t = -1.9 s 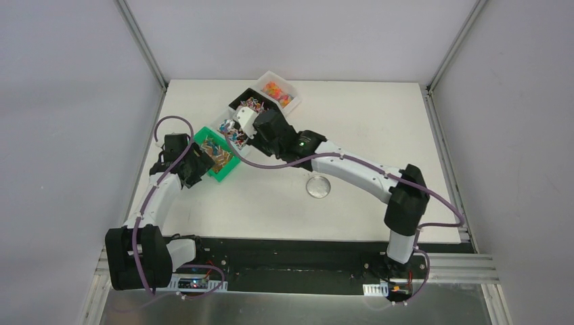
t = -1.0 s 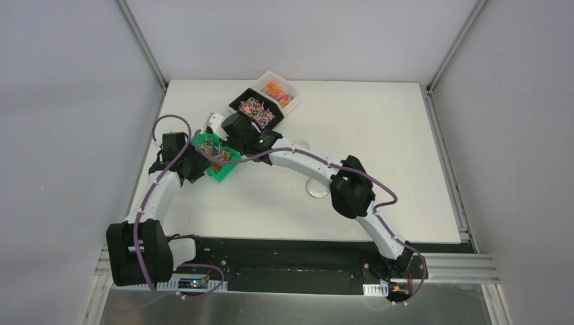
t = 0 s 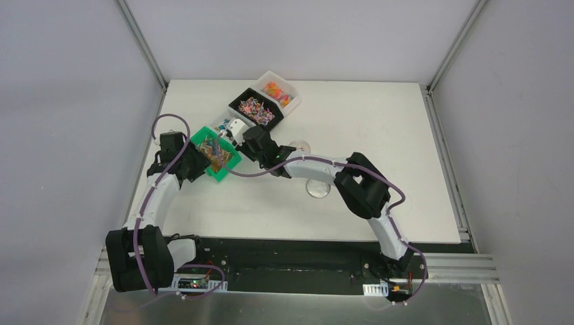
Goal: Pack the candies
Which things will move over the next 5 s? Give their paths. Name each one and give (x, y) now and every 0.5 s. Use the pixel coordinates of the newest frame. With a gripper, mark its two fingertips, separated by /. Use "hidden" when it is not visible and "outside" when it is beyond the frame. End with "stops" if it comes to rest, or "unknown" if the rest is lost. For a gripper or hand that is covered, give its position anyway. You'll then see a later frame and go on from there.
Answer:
clear plastic scoop: (218, 148) (229, 148) (248, 128) (266, 124) (290, 129) (298, 152) (293, 154) (276, 138) (252, 137) (222, 148) (217, 149)
robot's left gripper: (203, 170)/(211, 161) (198, 163)/(215, 151) (199, 163)/(218, 151) (199, 162)/(218, 151) (200, 164)/(218, 153) (200, 163)/(219, 152) (200, 163)/(218, 152) (199, 167)/(215, 155) (199, 174)/(211, 163) (204, 180)/(215, 169) (207, 177)/(215, 170)
robot's right gripper: (245, 146)/(249, 142) (250, 148)/(254, 144) (257, 140)/(261, 135) (273, 143)/(277, 139) (307, 143)/(312, 139) (319, 159)/(323, 153) (321, 161)/(324, 155) (311, 145)/(315, 139) (274, 137)/(278, 132) (250, 143)/(253, 138) (246, 144)/(249, 139)

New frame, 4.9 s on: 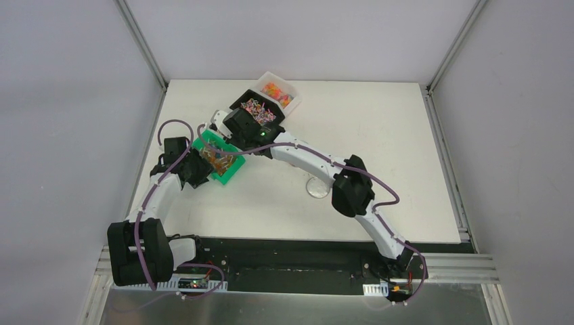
clear plastic scoop: (217, 149) (214, 148) (215, 149) (218, 147) (223, 146) (236, 133) (256, 121) (286, 111) (294, 136) (300, 154) (299, 158)
robot's left gripper: (207, 177)/(215, 170) (207, 177)/(215, 169) (207, 178)/(216, 169) (203, 176)/(216, 163) (199, 171)/(217, 154) (202, 168)/(220, 153) (207, 158)/(226, 148) (218, 158)/(236, 153) stops
robot's right gripper: (247, 144)/(249, 138) (241, 142)/(244, 137) (246, 146)/(250, 142) (246, 146)/(250, 142) (249, 143)/(253, 138) (256, 144)/(260, 139) (268, 135)/(272, 131) (301, 131)/(307, 126) (324, 152)/(329, 148) (326, 162)/(330, 157) (324, 162)/(328, 157)

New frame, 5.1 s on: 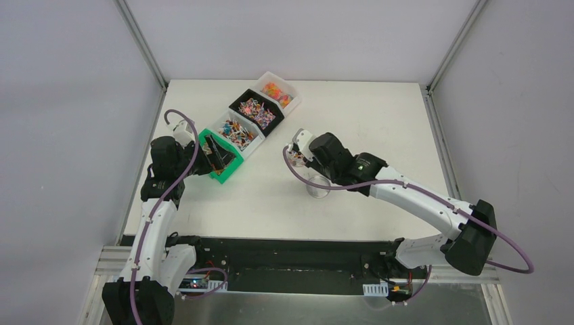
clear plastic scoop: (299, 158) (295, 157) (273, 160) (274, 150) (283, 128) (273, 111) (256, 112) (251, 112) (248, 111) (252, 108) (256, 111)
robot's left gripper: (214, 158)/(234, 153) (221, 161)/(236, 155) (245, 156)/(256, 153) (252, 156)/(259, 154) (227, 150)/(247, 140) (216, 142)/(236, 133) (220, 146)/(235, 141) (224, 150)/(235, 145) (228, 149)/(236, 146) stops
robot's right gripper: (324, 162)/(328, 157) (313, 167)/(317, 162) (290, 169)/(293, 163) (282, 154)/(286, 149) (293, 134)/(297, 129) (281, 107)/(285, 102) (270, 113)/(273, 109) (267, 115)/(270, 111) (261, 116)/(265, 112) (262, 119)/(265, 115) (264, 122)/(268, 119)

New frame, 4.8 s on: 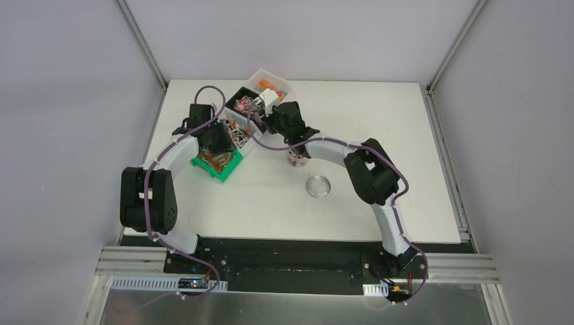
clear plastic scoop: (255, 110) (258, 113) (260, 116) (262, 117) (264, 118) (266, 118) (282, 114) (302, 128) (310, 148) (307, 156) (306, 154)
robot's left gripper: (233, 148)/(236, 146) (233, 148)/(236, 147) (233, 148)/(236, 147) (232, 149)/(236, 147) (230, 150)/(239, 145) (227, 142)/(240, 135) (220, 138)/(241, 129) (217, 148)/(239, 141) (218, 155)/(240, 149) (217, 155)/(240, 150) (214, 157)/(236, 151)
robot's right gripper: (263, 119)/(267, 115) (264, 123)/(268, 120) (265, 123)/(269, 120) (267, 124)/(271, 121) (270, 125)/(274, 122) (272, 123)/(276, 120) (291, 126)/(296, 122) (320, 138)/(325, 134) (324, 160)/(328, 156) (322, 162)/(327, 158) (322, 157)/(327, 152)

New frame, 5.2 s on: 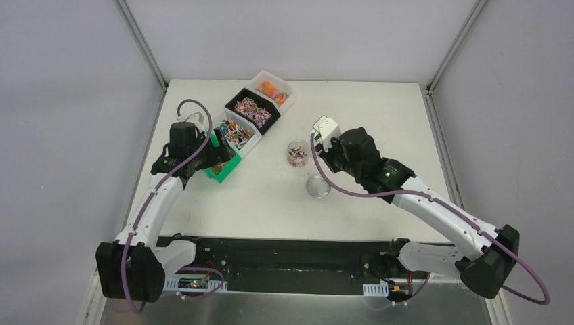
clear plastic scoop: (306, 154) (283, 130) (264, 116) (251, 113) (242, 112) (245, 111) (247, 110) (253, 115) (259, 119) stops
white bin of orange candies: (272, 92) (272, 92) (272, 92) (272, 92) (271, 92) (266, 89) (264, 88) (270, 91) (276, 95) (279, 97) (282, 99)
robot's left gripper: (212, 159)/(234, 152) (219, 154)/(235, 147) (219, 149)/(231, 143) (221, 150)/(231, 145) (225, 150)/(232, 146) (226, 151)/(232, 148) (214, 146)/(226, 139) (217, 144)/(226, 139) stops
robot's right gripper: (322, 153)/(326, 148) (301, 131)/(305, 126) (278, 115)/(281, 110) (267, 118)/(270, 114) (259, 117)/(262, 113) (256, 118)/(259, 114) (257, 119)/(261, 115) (258, 122)/(262, 118) (265, 126)/(269, 122) (267, 129)/(271, 125) (270, 130)/(274, 126)

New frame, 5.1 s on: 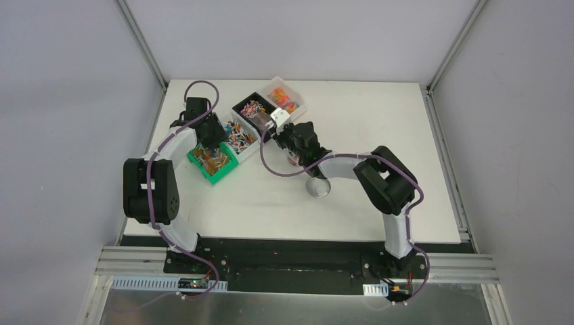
clear plastic scoop: (262, 120) (263, 118) (263, 115) (250, 114) (248, 112) (253, 115) (257, 116) stops

